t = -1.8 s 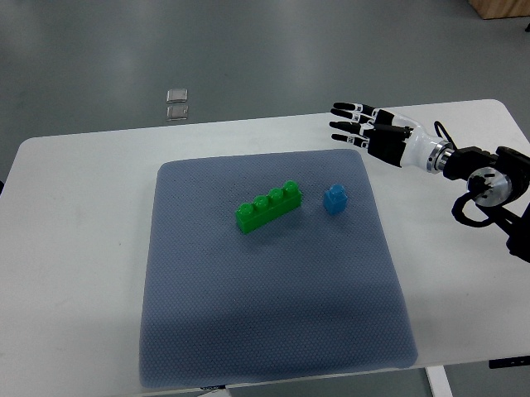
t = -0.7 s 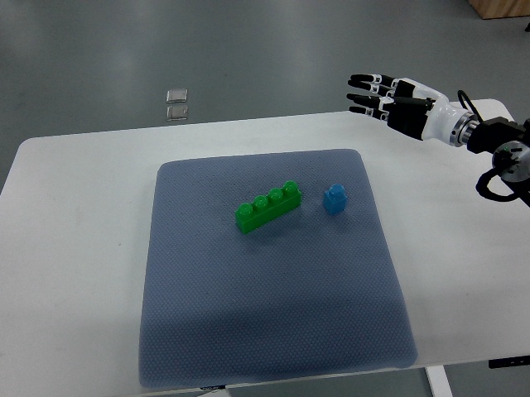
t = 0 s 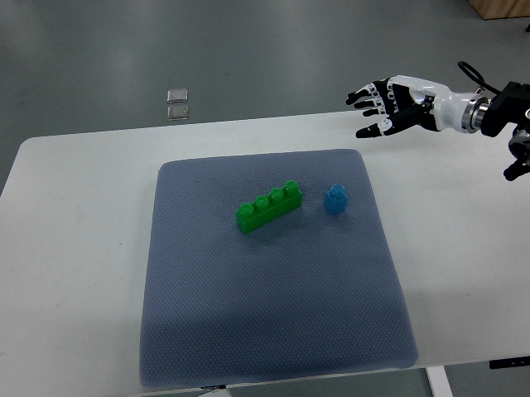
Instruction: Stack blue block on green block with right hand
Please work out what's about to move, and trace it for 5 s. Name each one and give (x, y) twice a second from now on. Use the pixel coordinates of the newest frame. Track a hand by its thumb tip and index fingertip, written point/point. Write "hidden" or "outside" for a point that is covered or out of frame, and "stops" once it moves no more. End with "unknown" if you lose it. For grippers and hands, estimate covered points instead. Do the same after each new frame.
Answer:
small blue block: (335, 199) (335, 199) (335, 199) (335, 199) (335, 199) (335, 199) (334, 199) (332, 198) (329, 198) (304, 192) (279, 186)
white and black robot hand: (357, 135)/(348, 96) (359, 171)/(340, 140) (352, 186)/(333, 157) (345, 201)/(327, 175) (340, 207)/(321, 185) (337, 206)/(320, 188) (335, 204)/(319, 189) (333, 203)/(318, 190) (327, 203)/(315, 190) (304, 198)/(289, 186) (280, 193)/(263, 181)

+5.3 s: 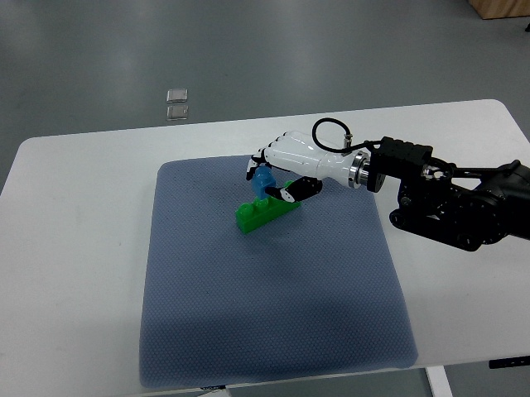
small blue block: (264, 182) (271, 183) (274, 185) (276, 188) stops
white and black robot hand: (266, 190)/(248, 179) (273, 190)/(256, 179) (276, 192)/(259, 181) (277, 194)/(261, 184) (277, 198)/(260, 188) (277, 202)/(259, 192) (276, 202)/(259, 192) (279, 204)/(259, 189) (285, 206)/(260, 182) (290, 186)/(275, 161) (295, 166)/(290, 141)

